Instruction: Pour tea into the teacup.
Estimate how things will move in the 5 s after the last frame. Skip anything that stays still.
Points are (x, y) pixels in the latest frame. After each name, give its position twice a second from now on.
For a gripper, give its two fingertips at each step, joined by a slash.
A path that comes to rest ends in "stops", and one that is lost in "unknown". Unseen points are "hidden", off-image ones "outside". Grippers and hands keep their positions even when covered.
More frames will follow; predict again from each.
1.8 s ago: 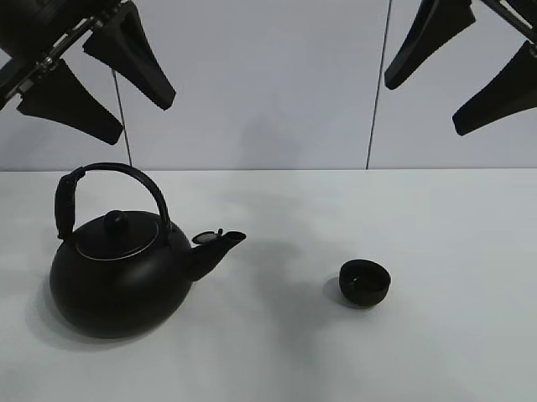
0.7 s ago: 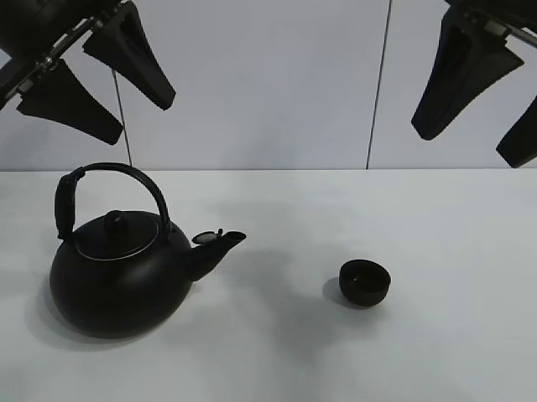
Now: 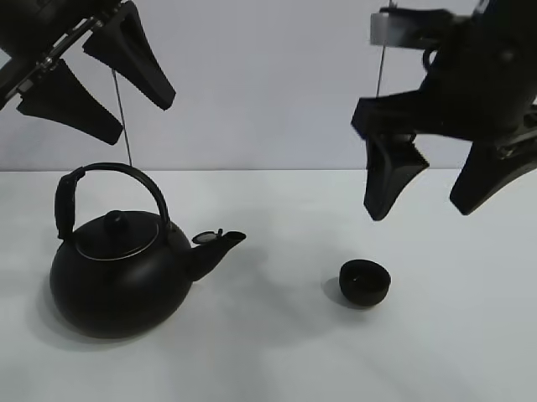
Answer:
small black teacup: (365, 282) (365, 282) (365, 282) (365, 282) (366, 285) (368, 245) (340, 227) (304, 248) (299, 260) (294, 265) (292, 264)
right gripper: (376, 218)/(463, 212) (356, 245)/(435, 236) (336, 273)/(407, 260) (324, 300)/(394, 287) (336, 301)/(392, 290) (340, 260)/(394, 252) (310, 242)/(366, 236) (278, 260)/(331, 256) (274, 273)/(325, 268) (268, 278)/(320, 274) (267, 279)/(318, 276)

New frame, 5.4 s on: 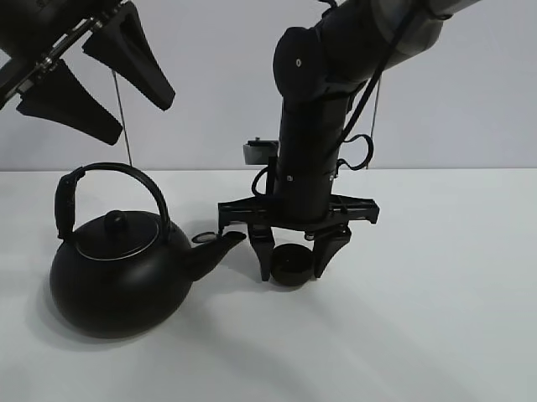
right gripper: (265, 280)/(317, 277) (262, 252)/(320, 247) (285, 217)/(345, 211) (351, 122)/(413, 121) (394, 26)/(459, 30) outside (496, 148)/(535, 166) (451, 195)/(529, 226) (425, 191)/(508, 231) (405, 192)/(484, 237) (397, 190)/(475, 237)

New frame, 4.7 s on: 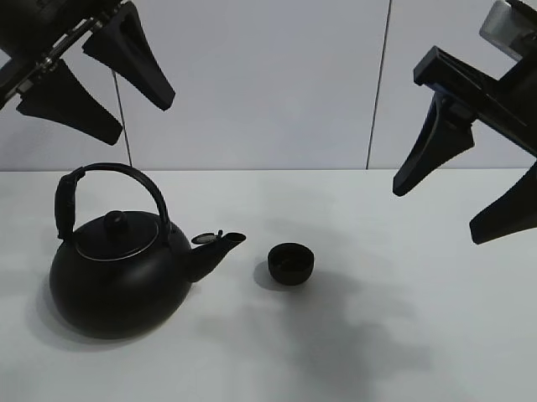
left gripper: (169, 104)/(117, 139) (169, 104)/(117, 139) (170, 99)/(119, 134) (145, 46)/(97, 65) (109, 18)/(69, 24) (69, 76)/(48, 84) (29, 133)/(26, 145) (33, 182)/(38, 195) (66, 193)/(66, 214) (95, 203)/(91, 232) (107, 214)/(104, 245)
right gripper: (398, 193)/(476, 239) (397, 189)/(474, 236) (396, 186)/(473, 233) (396, 184)/(472, 231) (395, 183)/(471, 230) (395, 181)/(471, 228) (395, 179)/(470, 225) (394, 178)/(470, 224) stops

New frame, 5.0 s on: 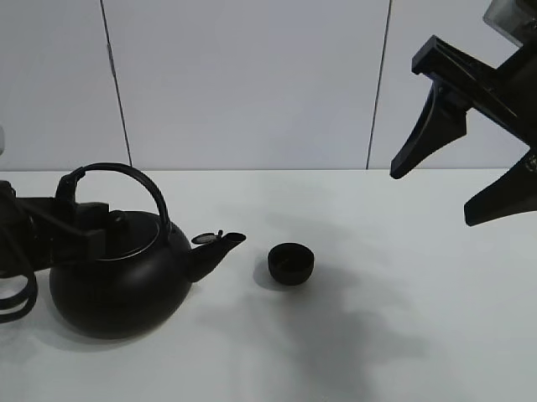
black teapot: (128, 263) (128, 263) (134, 261) (143, 248) (163, 193) (187, 216) (210, 197) (201, 203) (189, 210) (186, 211) (193, 215)
left gripper: (107, 214)/(104, 245) (102, 214)/(108, 251) (104, 206)/(116, 242) (109, 189)/(126, 223) (125, 134)/(140, 159) (156, 155)/(172, 183) (182, 139)/(201, 166) (175, 143)/(197, 172) (167, 148)/(190, 179) (163, 150)/(189, 180) (175, 152)/(200, 183)

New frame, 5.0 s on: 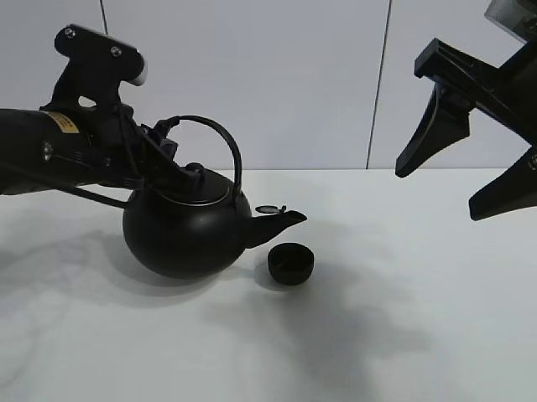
black teapot: (193, 215) (185, 218) (183, 214) (181, 210) (180, 211) (179, 212) (184, 208) (162, 219) (140, 231) (131, 243) (133, 244)
left gripper: (175, 152)/(200, 183) (169, 153)/(192, 186) (171, 149)/(192, 184) (173, 145)/(192, 183) (174, 147)/(191, 185) (174, 147)/(192, 186) (171, 145)/(193, 180) (138, 160)/(159, 189) (106, 174)/(124, 199) (92, 186)/(106, 207) (93, 187)/(107, 209)

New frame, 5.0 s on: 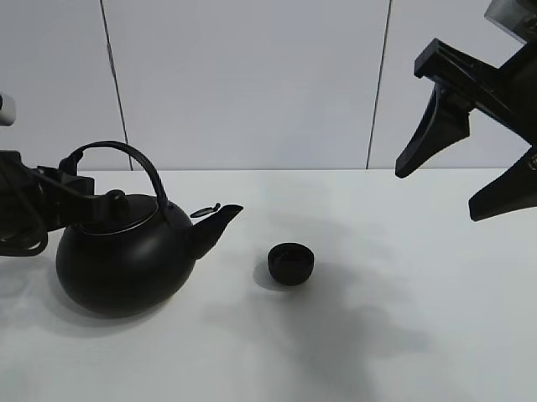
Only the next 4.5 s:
left gripper: (93, 187)/(107, 209) (92, 192)/(108, 213) (112, 182)/(116, 208) (94, 211)/(90, 238) (65, 207)/(53, 234) (62, 147)/(27, 178) (88, 94)/(32, 116) (143, 81)/(74, 109) (181, 76)/(110, 122) (184, 73)/(112, 121)
right gripper: (400, 174)/(474, 217) (400, 174)/(474, 216) (399, 173)/(473, 215) (399, 173)/(473, 215) (399, 173)/(473, 215) (399, 173)/(473, 215) (399, 173)/(473, 215) (402, 177)/(476, 217) (405, 185)/(480, 223) (405, 184)/(480, 221)

